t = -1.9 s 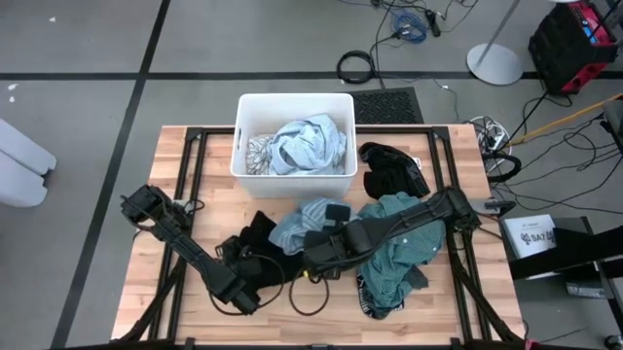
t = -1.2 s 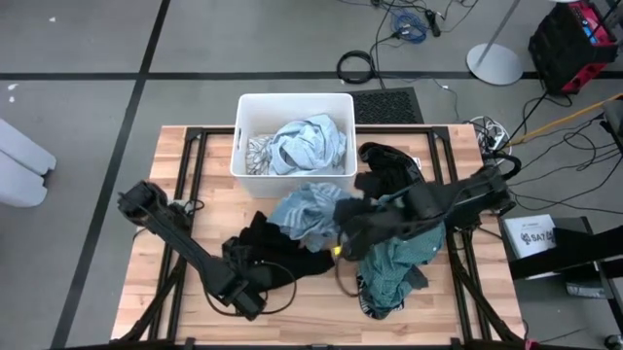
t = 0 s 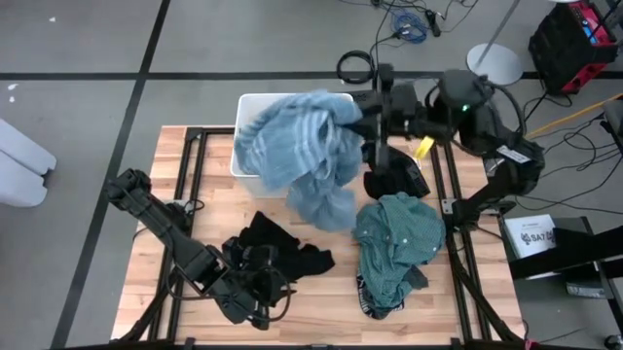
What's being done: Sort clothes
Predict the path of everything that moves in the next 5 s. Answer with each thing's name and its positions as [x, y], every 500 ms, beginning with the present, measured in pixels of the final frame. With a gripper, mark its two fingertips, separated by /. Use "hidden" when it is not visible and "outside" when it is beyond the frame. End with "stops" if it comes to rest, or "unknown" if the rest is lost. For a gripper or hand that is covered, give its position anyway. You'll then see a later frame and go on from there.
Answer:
blue striped shirt: [302, 156] [295, 143] [289, 131] [282, 119] [295, 133] [301, 137] [306, 139] stops
robot's left gripper: [296, 283]/[295, 292] [297, 281]/[296, 289] [297, 280]/[296, 288] [297, 280]/[296, 288] [297, 280]/[296, 288] [297, 278]/[296, 287] [297, 278]/[296, 286] [297, 278]/[296, 286] [298, 276]/[297, 284] [300, 270]/[300, 278] [301, 270]/[300, 278]
robot's right gripper: [333, 113]/[333, 111] [344, 21]/[344, 19] [291, 36]/[292, 35] [278, 77]/[278, 76] [312, 110]/[312, 109] [318, 137]/[318, 136] [334, 155]/[334, 154] [336, 157]/[335, 146] [343, 145]/[342, 132] [376, 169]/[374, 156] [393, 215]/[391, 204]

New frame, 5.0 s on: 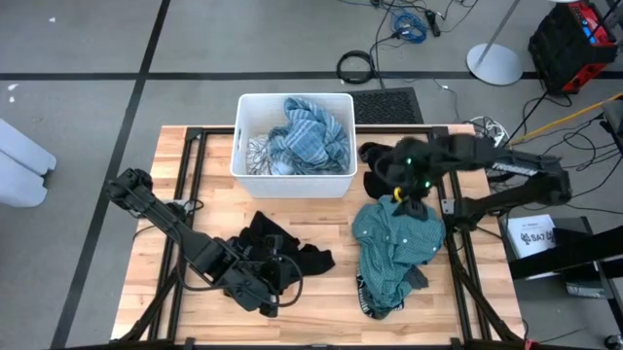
teal checked shirt: [395, 243] [395, 243] [395, 243] [386, 253] [364, 277] [358, 279] [363, 269] [367, 258] [369, 255] stops
gray boxer briefs: [390, 282] [390, 282] [390, 282] [384, 288] [368, 302] [362, 308] stops
robot's left gripper: [301, 270]/[300, 278] [302, 268]/[301, 276] [304, 263]/[304, 271] [309, 267]/[308, 275] [310, 268]/[309, 276] [313, 281]/[312, 288] [324, 281]/[323, 288] [343, 269]/[341, 276] [351, 256]/[349, 263] [354, 245]/[351, 257] [353, 250]/[350, 264]
robot's right gripper: [393, 215]/[391, 204] [390, 242]/[391, 232] [384, 239]/[385, 234] [365, 255]/[365, 255] [376, 265]/[376, 265] [376, 244]/[375, 244] [387, 237]/[387, 237] [387, 210]/[388, 204] [387, 220]/[389, 204] [385, 274]/[385, 259] [387, 302]/[384, 287]

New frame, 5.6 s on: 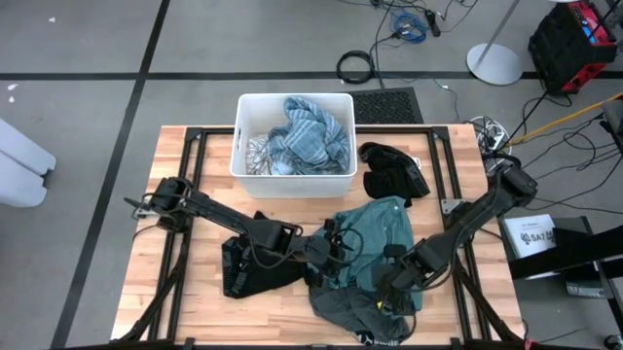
teal checked shirt: [372, 254] [371, 260] [378, 267] [367, 246] [366, 237] [364, 234] [366, 233] [366, 232] [359, 227] [338, 206] [303, 168]
robot's left gripper: [352, 250]/[349, 264] [352, 249]/[349, 263] [344, 247]/[342, 261] [337, 243]/[337, 257] [337, 248]/[343, 261] [340, 242]/[347, 254] [343, 231]/[351, 242] [348, 229]/[353, 235] [330, 220]/[330, 220] [288, 186]/[288, 186] [234, 129]/[234, 129]
robot's right gripper: [388, 290]/[388, 289] [398, 286]/[398, 286] [406, 258]/[406, 258] [387, 207]/[387, 207] [382, 193]/[382, 193] [380, 185]/[380, 185] [380, 186]/[380, 186] [380, 185]/[380, 185] [379, 184]/[379, 184] [353, 158]/[353, 158] [358, 106]/[358, 106]

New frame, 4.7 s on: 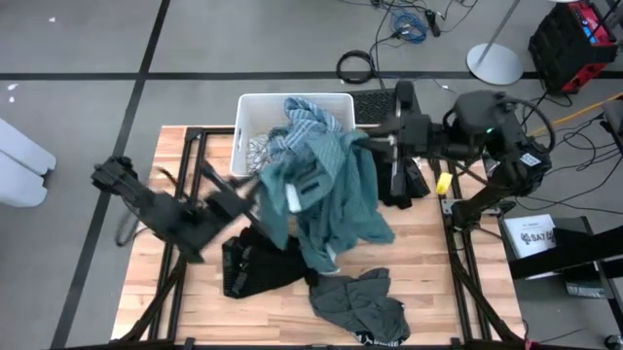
teal checked shirt: [327, 193] [287, 151] [300, 157] [317, 183] [329, 258] [330, 269] [338, 261] [338, 261] [334, 262] stops
robot's left gripper: [270, 167]/[271, 167] [189, 93]/[189, 94] [172, 48]/[172, 48] [243, 176]/[243, 176] [278, 304]/[278, 304] [280, 286]/[280, 286] [276, 218]/[276, 218] [288, 252]/[288, 252] [286, 277]/[286, 278] [273, 260]/[272, 269] [280, 223]/[280, 234]
robot's right gripper: [347, 138]/[347, 138] [380, 73]/[380, 73] [368, 43]/[368, 43] [400, 126]/[400, 126] [407, 250]/[407, 250] [398, 264]/[398, 264] [394, 238]/[394, 238] [386, 249]/[386, 249] [385, 273]/[385, 271] [376, 270]/[376, 261] [369, 258]/[367, 246]

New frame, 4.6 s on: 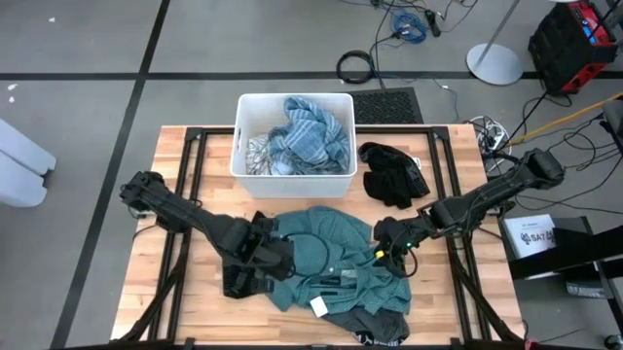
teal checked shirt: [332, 262] [331, 262] [331, 262] [334, 252] [327, 249] [322, 247] [320, 248] [318, 249] [318, 248] [323, 246] [334, 238]
gray boxer briefs: [360, 307] [360, 307] [360, 307] [374, 299] [379, 293] [383, 290] [383, 290] [383, 290] [383, 290] [386, 289] [388, 289]
black boxer briefs: [266, 259] [266, 259] [266, 259] [272, 256] [278, 253] [281, 252] [281, 252] [281, 252] [281, 252] [285, 252] [288, 253]
robot's left gripper: [277, 254]/[276, 264] [281, 222]/[281, 233] stops
robot's right gripper: [373, 266]/[373, 255] [368, 256]/[366, 245] [369, 251]/[368, 240] [387, 227]/[387, 226] [373, 221]/[373, 221] [332, 249]/[332, 249] [309, 270]/[309, 270] [306, 279]/[307, 264] [308, 276]/[312, 260] [314, 266]/[314, 265] [316, 253]/[316, 252]

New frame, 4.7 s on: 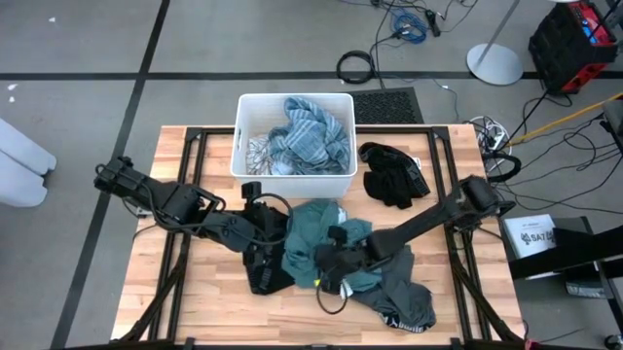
teal checked shirt: [326, 245] [340, 233] [354, 220] [344, 186] [328, 146] [312, 124] [298, 130] [287, 137] [289, 147] stops
robot's left gripper: [281, 217]/[282, 228] [281, 217]/[282, 228] [280, 217]/[281, 228] [291, 238]/[292, 248] [304, 249]/[304, 258] [310, 241]/[313, 250] [310, 251]/[312, 260] stops
robot's right gripper: [315, 262]/[315, 261] [322, 243]/[322, 242] [348, 215]/[348, 214] [391, 170]/[391, 169] [389, 115]/[390, 114] [309, 71]/[309, 70] [272, 78]/[272, 77] [272, 120]/[272, 120] [288, 150]/[288, 149] [291, 160]/[292, 157] [293, 148]/[295, 134]

